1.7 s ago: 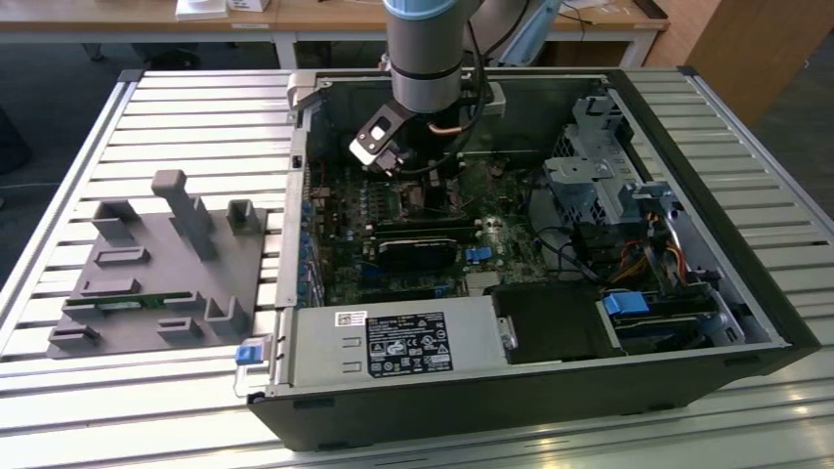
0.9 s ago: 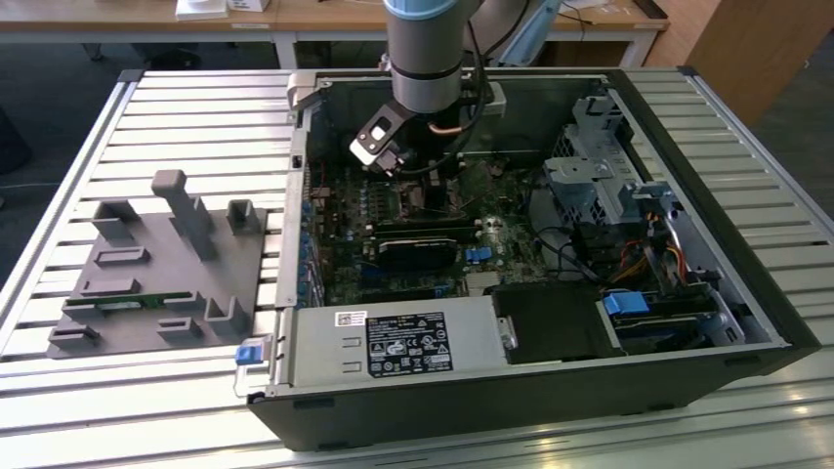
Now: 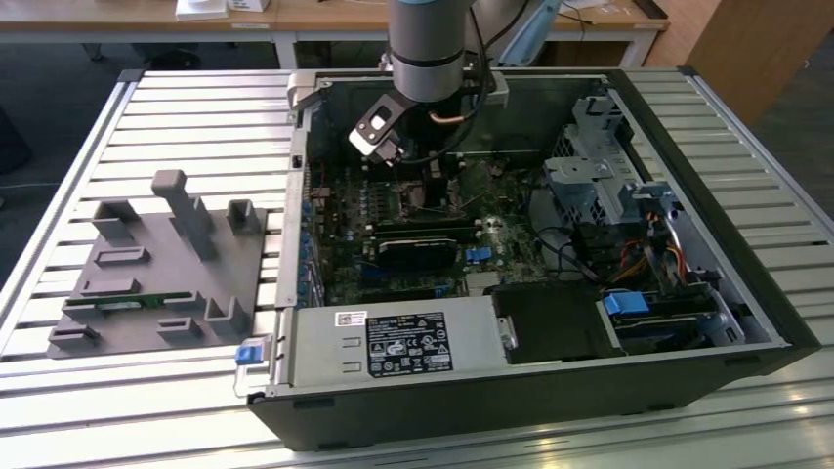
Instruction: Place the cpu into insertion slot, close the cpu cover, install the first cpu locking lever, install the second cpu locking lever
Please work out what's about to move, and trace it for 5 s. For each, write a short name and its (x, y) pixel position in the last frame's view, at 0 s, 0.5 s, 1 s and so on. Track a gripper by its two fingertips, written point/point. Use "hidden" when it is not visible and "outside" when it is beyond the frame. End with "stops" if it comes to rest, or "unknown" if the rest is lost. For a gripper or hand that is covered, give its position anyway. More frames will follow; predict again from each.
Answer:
gripper: (431, 213)/(427, 187) (431, 208)/(428, 190) (432, 204)/(430, 195) (431, 199)/(431, 198) (431, 198)/(431, 198) (431, 198)/(431, 198) (431, 197)/(431, 196) (432, 190)/(432, 190) (433, 181)/(433, 181) (434, 183)/(434, 182) (435, 188)/(435, 187)

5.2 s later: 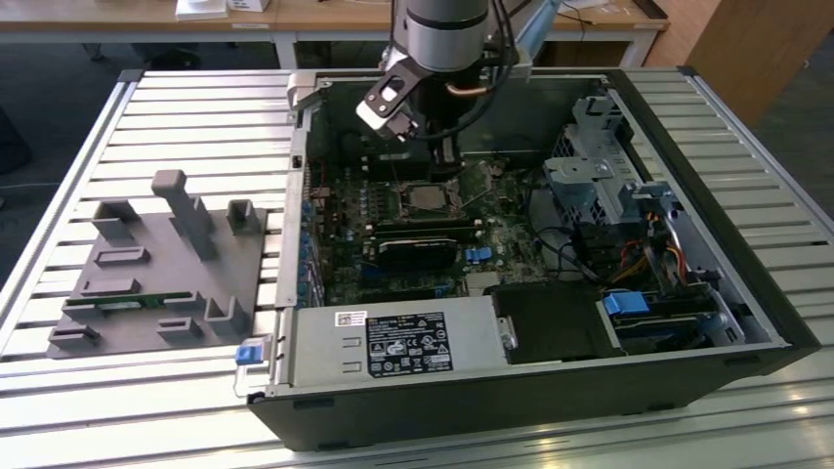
gripper: (438, 188)/(438, 187) (450, 187)/(450, 187) (451, 184)/(451, 184) (461, 183)/(461, 183) (470, 183)/(470, 182) (476, 181)/(476, 181) (482, 181)/(482, 180) (487, 180)/(486, 180) (490, 177)/(490, 176) (495, 174)/(495, 174) (501, 174)/(501, 174)

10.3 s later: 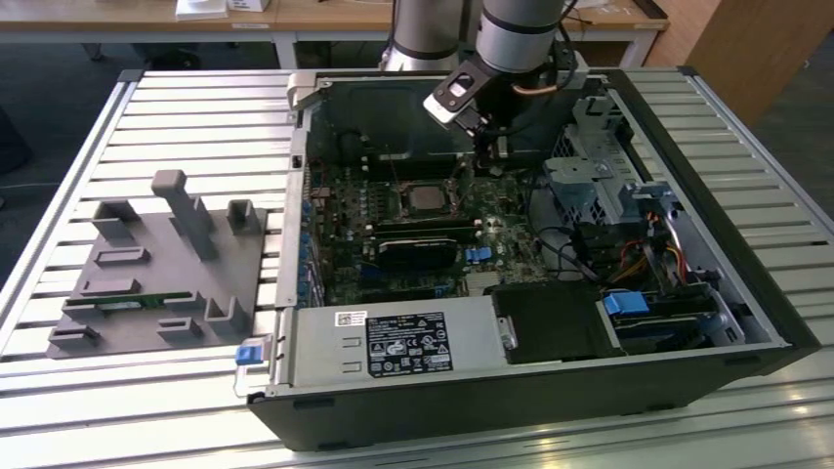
metal cpu cover: (464, 181) (463, 181) (463, 181) (462, 180) (461, 180) (460, 180) (459, 179) (458, 179) (457, 179) (456, 179) (445, 186)

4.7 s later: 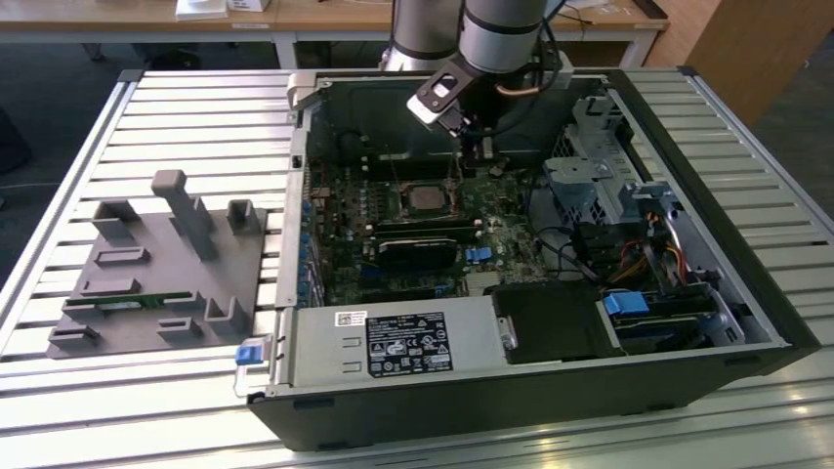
metal cpu cover: (456, 179) (438, 191) (427, 198) stops
gripper: (465, 182)/(465, 182) (462, 183)/(462, 182) (460, 183)/(460, 183) (460, 183)/(460, 183) (459, 183)/(459, 183) (457, 183)/(457, 183) (455, 184)/(454, 183) (452, 184)/(452, 184) (449, 184)/(449, 184) (448, 186)/(448, 186) (443, 191)/(443, 191)

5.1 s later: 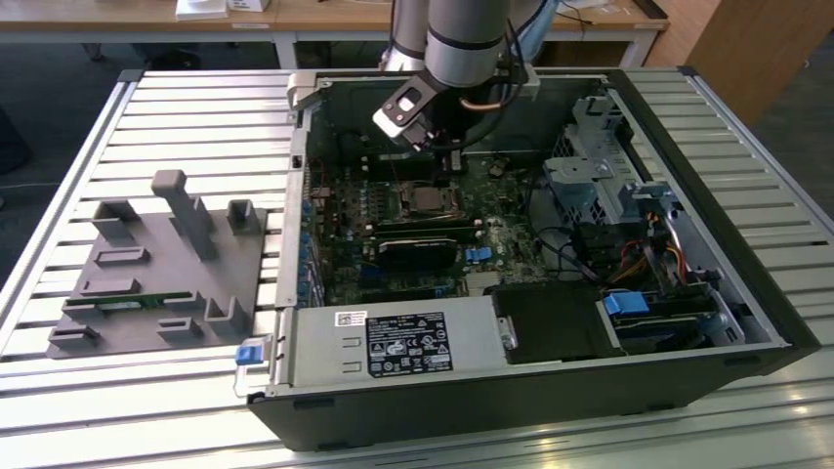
cpu locking lever: (437, 167) (434, 169) (432, 172) (430, 174) (428, 175) (427, 177) (426, 180) stops
gripper: (441, 192)/(441, 192) (433, 195)/(433, 195) (430, 198)/(430, 198) (427, 199)/(427, 199) (424, 199)/(424, 199) (421, 200)/(421, 200) stops

